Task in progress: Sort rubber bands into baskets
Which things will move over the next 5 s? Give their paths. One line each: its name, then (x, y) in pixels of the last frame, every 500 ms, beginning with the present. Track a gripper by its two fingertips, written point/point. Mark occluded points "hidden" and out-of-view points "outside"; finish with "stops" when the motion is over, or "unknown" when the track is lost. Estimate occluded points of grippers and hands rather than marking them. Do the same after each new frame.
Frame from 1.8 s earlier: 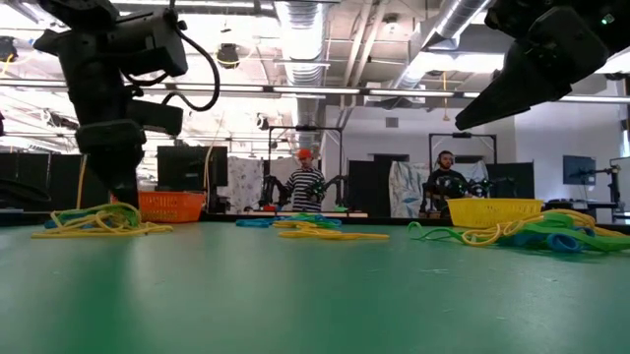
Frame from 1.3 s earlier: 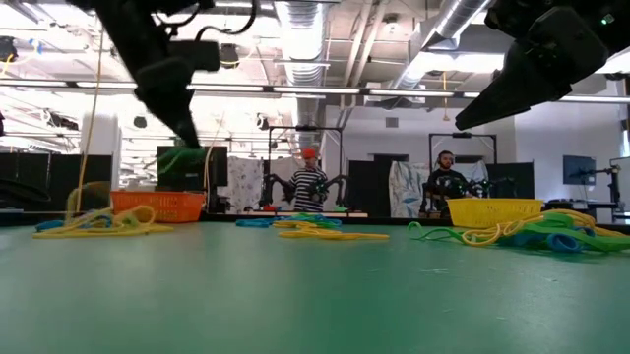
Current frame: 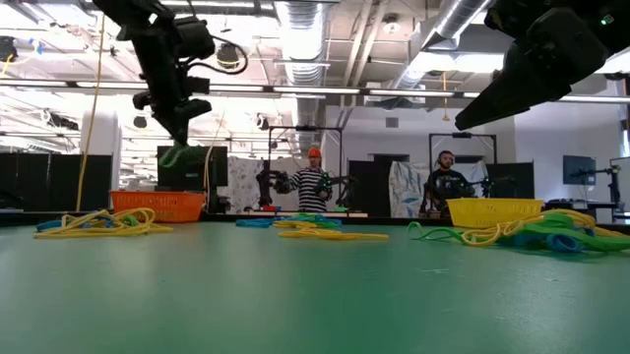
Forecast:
green rubber band: (176, 156) (162, 182) hidden hidden hidden hidden hidden hidden hidden hidden hidden
green rubber band: (100, 221) (100, 221) (100, 221) (100, 221) (100, 221) (100, 221) (100, 221) (112, 212) (140, 188) (169, 165) (177, 185)
blue rubber band: (87, 220) (87, 220) (87, 220) (87, 220) (87, 220) (87, 220) (87, 220) (101, 208) (139, 176) (176, 145) (183, 180)
robot's left gripper: (182, 148)/(182, 148) (157, 174)/(157, 174) (155, 187)/(161, 190) (158, 186)/(165, 188) (120, 188)/(120, 187) (97, 198)/(90, 195) (88, 202)/(76, 202) (70, 222)/(54, 225) (88, 214)/(87, 214) (156, 154)/(156, 154) (181, 156)/(175, 151)

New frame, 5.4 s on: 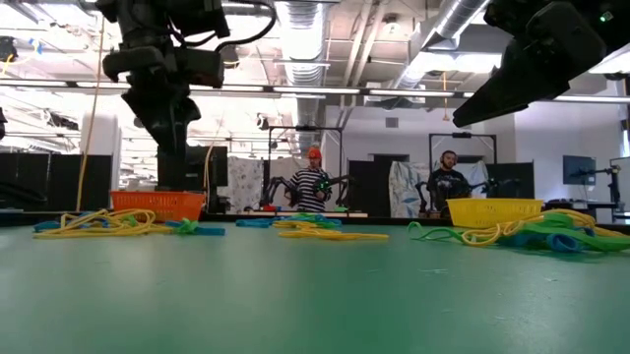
green rubber band: (185, 227) (185, 227) (188, 227) (190, 227) (189, 226) (190, 225) (194, 213) (187, 199) (180, 185) (176, 176) hidden
robot's left gripper: (179, 165)/(170, 159) (195, 191)/(187, 188) (190, 231)/(180, 232) (199, 219)/(190, 220) (196, 220)/(188, 221) (192, 220)/(192, 220) (205, 191)/(205, 191) (217, 157)/(217, 157) (191, 164)/(191, 164) (159, 171)/(159, 171) (147, 181)/(150, 185)

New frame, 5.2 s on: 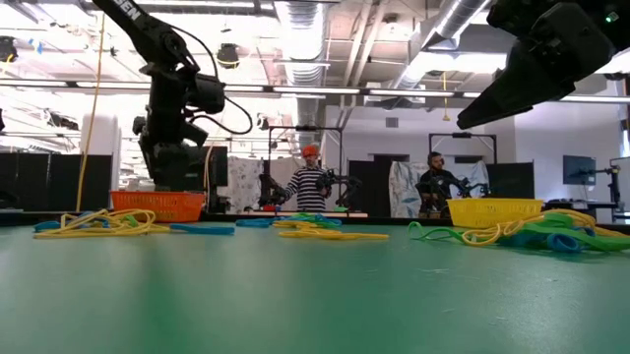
green rubber band: (124, 220) (124, 220) (124, 220) (124, 220) (123, 221) (125, 220) (166, 195) (191, 173) (190, 163) (183, 160) (159, 181)
robot's left gripper: (155, 179)/(158, 184) (161, 164)/(162, 164) (85, 197)/(78, 197) (108, 203)/(106, 203) (84, 227)/(86, 229) (105, 229)/(105, 229) (163, 188)/(163, 188) (208, 130)/(208, 130) (197, 135)/(197, 135) (169, 146)/(169, 146) (148, 175)/(148, 175)
robot's right gripper: (458, 121)/(457, 125) (450, 169)/(449, 165) (439, 143)/(436, 143) (437, 140)/(434, 141) stops

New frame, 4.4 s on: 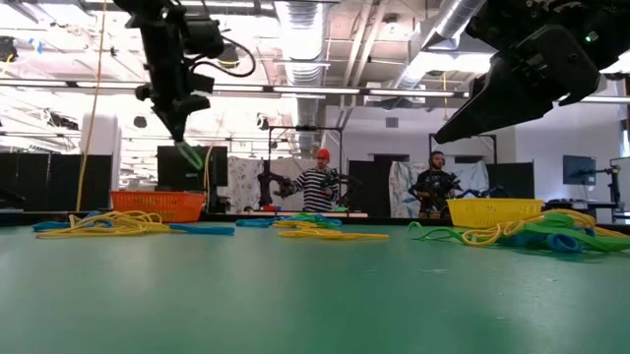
green rubber band: (189, 154) (159, 181) hidden hidden hidden hidden hidden hidden hidden hidden hidden
robot's left gripper: (176, 143)/(176, 143) (149, 172)/(149, 172) (150, 176)/(154, 181) (170, 171)/(176, 177) (237, 146)/(241, 150) (281, 103)/(283, 105) (281, 108)/(282, 112) (286, 126)/(288, 130) (270, 103)/(270, 100) (265, 107)/(264, 105) (265, 106)/(263, 103)
robot's right gripper: (437, 138)/(433, 139) (437, 138)/(433, 139) (437, 138)/(433, 139) (437, 138)/(433, 139) (437, 138)/(433, 139) (436, 137)/(432, 138) (415, 130)/(417, 132) (380, 126)/(386, 128) (373, 144)/(381, 149) (396, 167)/(400, 174) (430, 216)/(430, 216)

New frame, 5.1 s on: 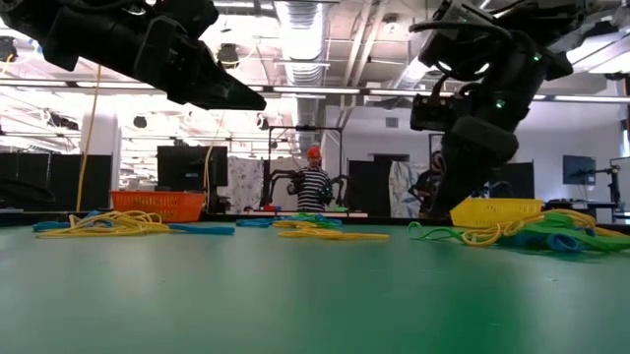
green rubber band: (438, 233) (434, 233) (432, 233) (432, 233) (436, 232) (415, 206) (413, 146) (420, 89) (361, 35) (332, 31) (315, 41)
robot's left gripper: (266, 106)/(263, 102) (266, 103)/(263, 98) (266, 103)/(263, 98) (266, 102)/(264, 97) (267, 101)/(263, 95) (267, 101)/(263, 95) (266, 103)/(263, 97) (266, 104)/(262, 99) (279, 80)/(278, 71) (301, 69)/(302, 56) (310, 51)/(306, 31)
robot's right gripper: (432, 220)/(432, 219) (432, 235)/(433, 233) (424, 224)/(425, 223) (407, 224)/(409, 223) (409, 237)/(409, 235) (406, 200)/(406, 199) (407, 138)/(407, 138) (417, 80)/(417, 80) (362, 27)/(362, 28) (321, 41)/(321, 41) (314, 33)/(314, 34)

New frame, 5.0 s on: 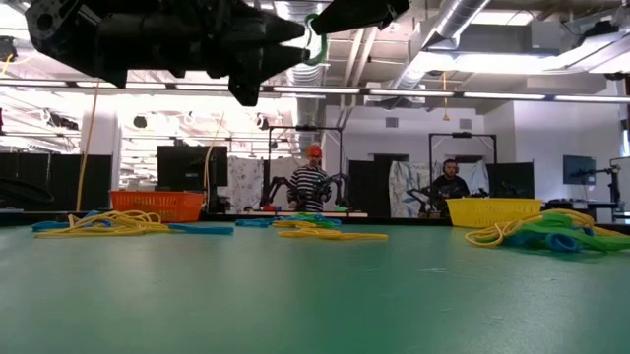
green rubber band: (315, 41) (320, 51) (325, 61) (281, 83) (222, 132) (182, 171) hidden hidden hidden hidden hidden
robot's left gripper: (310, 51)/(306, 31) (326, 51)/(325, 32) (337, 76)/(337, 76) (279, 110)/(279, 110) (223, 148)/(223, 148) (176, 177)/(176, 177) (161, 185)/(166, 187) (174, 174)/(185, 176) (218, 155)/(225, 152) (264, 121)/(267, 116) (270, 201)/(272, 205)
robot's right gripper: (314, 33)/(314, 34) (313, 31)/(313, 32) (320, 43)/(320, 44) (346, 78)/(347, 79) (354, 92)/(357, 93) (373, 113)/(372, 112) (380, 120)/(379, 118) (384, 121)/(383, 119) (414, 144)/(410, 141) (528, 175)/(507, 176) (571, 199)/(546, 200)

